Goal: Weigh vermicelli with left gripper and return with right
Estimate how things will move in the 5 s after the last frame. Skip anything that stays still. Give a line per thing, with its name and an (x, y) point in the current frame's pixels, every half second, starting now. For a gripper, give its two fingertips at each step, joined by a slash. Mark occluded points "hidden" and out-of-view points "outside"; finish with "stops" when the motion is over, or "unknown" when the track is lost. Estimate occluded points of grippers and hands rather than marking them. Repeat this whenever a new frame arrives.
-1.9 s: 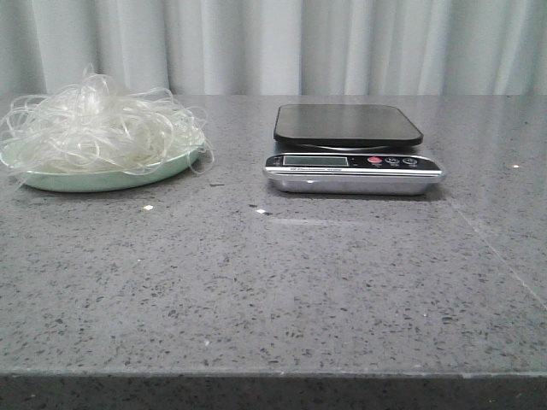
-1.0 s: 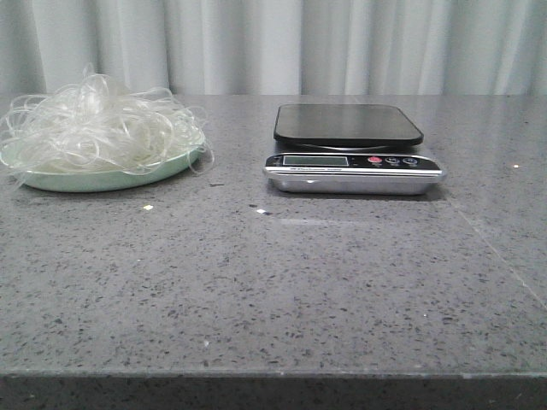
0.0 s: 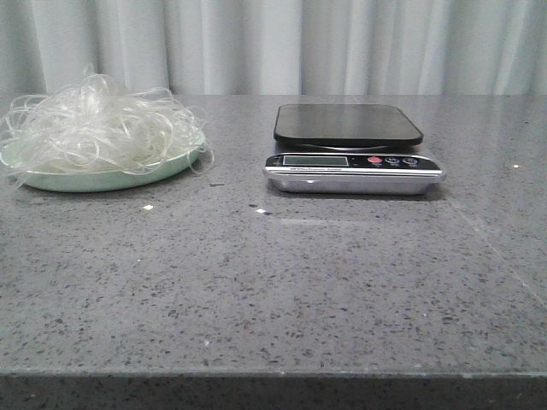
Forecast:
white vermicelli bundle: (103, 128) (103, 128) (103, 128) (103, 131) (103, 125) hidden (338, 97) stops
left gripper: outside outside outside (67, 107)/(130, 120) (79, 99)/(121, 111) outside (314, 66)/(346, 73) outside outside outside outside

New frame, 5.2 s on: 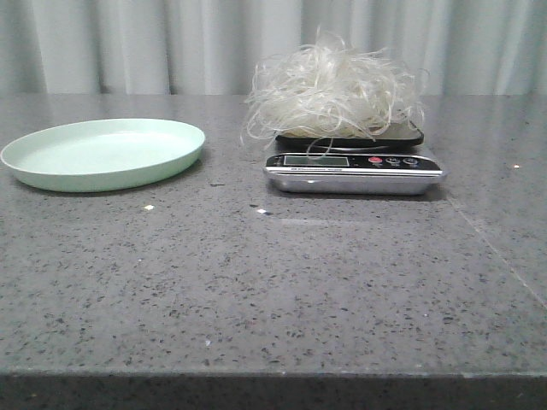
white vermicelli bundle: (335, 93) (335, 93) (335, 93) (335, 93) (335, 93) (335, 93) (335, 95) (334, 89) (328, 18) (178, 46) (108, 131)
right gripper: outside outside outside outside outside outside (311, 46)/(365, 42) (322, 85)/(362, 79) outside outside (97, 102)/(148, 90)

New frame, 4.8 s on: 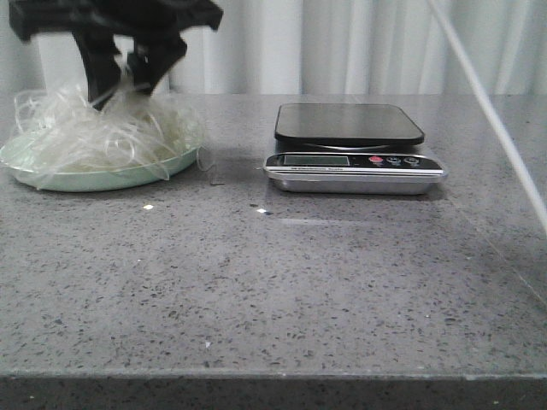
right gripper: (100, 107)/(139, 97) (92, 93)/(166, 78) outside outside outside outside outside outside outside outside outside

